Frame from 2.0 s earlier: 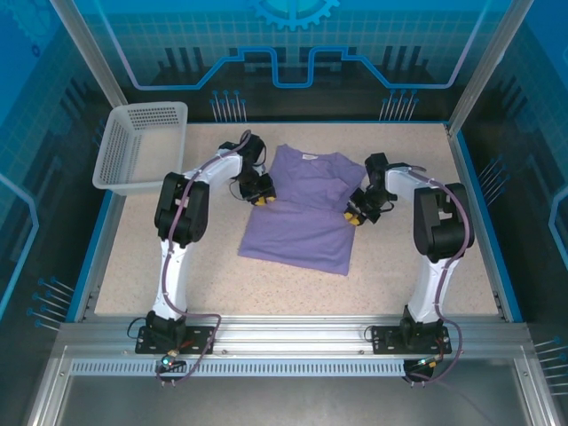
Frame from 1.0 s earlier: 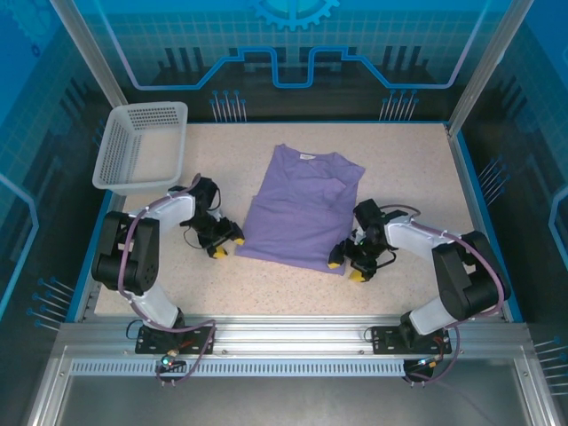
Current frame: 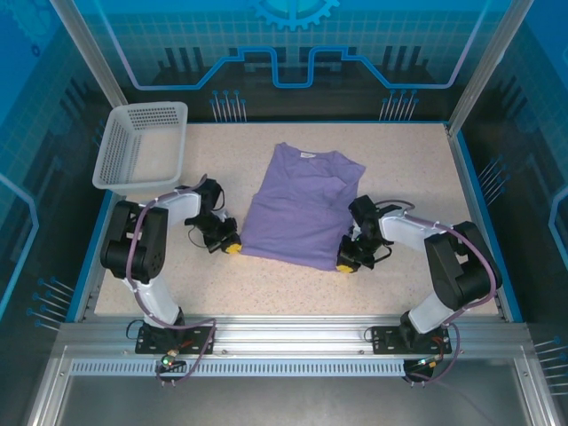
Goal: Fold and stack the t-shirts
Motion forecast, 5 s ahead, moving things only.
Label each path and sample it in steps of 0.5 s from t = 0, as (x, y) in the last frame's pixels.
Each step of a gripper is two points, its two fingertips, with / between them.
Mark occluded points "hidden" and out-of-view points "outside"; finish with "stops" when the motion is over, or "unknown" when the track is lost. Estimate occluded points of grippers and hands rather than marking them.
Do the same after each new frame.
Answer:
purple t-shirt: (305, 207) (308, 214) (312, 213) (315, 199) (316, 193) (315, 194) (311, 196) (309, 200) (310, 199) (303, 197) (299, 195)
robot's left gripper: (239, 250)/(239, 250) (242, 263)/(242, 263) (256, 218)/(256, 217) (278, 157)/(278, 157) (259, 161)/(272, 142) (291, 174)/(304, 168) (265, 212)/(280, 206) (262, 178)/(277, 170) (273, 175)/(279, 171) (260, 168)/(280, 151) (221, 205)/(249, 189)
robot's right gripper: (340, 269)/(340, 269) (342, 287)/(342, 287) (355, 250)/(355, 250) (362, 194)/(362, 194) (365, 170)/(374, 185) (337, 197)/(343, 204) (328, 209)/(338, 220) (344, 189)/(347, 191) (345, 177)/(345, 177) (349, 166)/(361, 178) (288, 194)/(310, 200)

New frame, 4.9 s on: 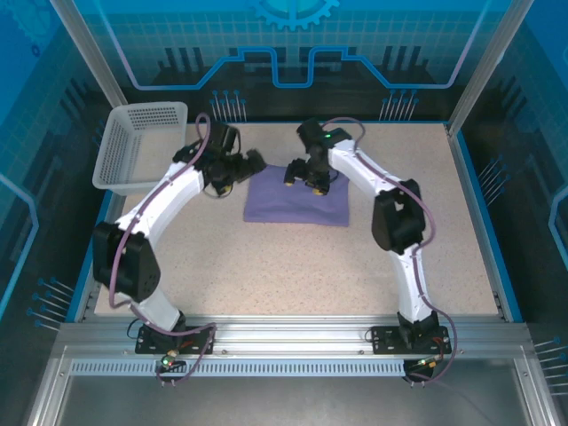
purple t-shirt: (298, 195) (308, 192) (345, 180) (384, 172) (394, 168) (396, 167) (398, 165) stops
robot's left gripper: (232, 184)/(259, 168) (200, 235)/(229, 220) (201, 232)/(230, 217) (201, 234)/(231, 220) (198, 238)/(228, 224) (203, 234)/(233, 220) (207, 233)/(237, 220) (208, 234)/(238, 220) (210, 214)/(240, 199) (168, 199)/(201, 186) (150, 205)/(182, 196)
robot's right gripper: (291, 185)/(313, 192) (308, 194)/(331, 199) (338, 181)/(364, 190) (382, 173)/(407, 184) (388, 162)/(414, 169) (388, 164)/(415, 173) (387, 173)/(413, 182) (394, 169)/(421, 176) (394, 164)/(423, 173) (382, 173)/(412, 182) (368, 212)/(399, 210)

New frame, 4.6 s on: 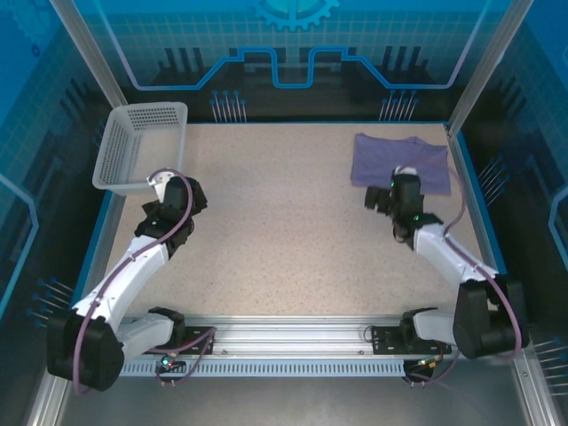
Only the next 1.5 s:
robot's left gripper: (158, 203)/(190, 189) (155, 204)/(186, 196) (174, 202)/(204, 197) (183, 203)/(212, 202)
robot's right gripper: (375, 191)/(407, 196) (368, 210)/(398, 208) (367, 197)/(397, 193) (371, 203)/(402, 200)

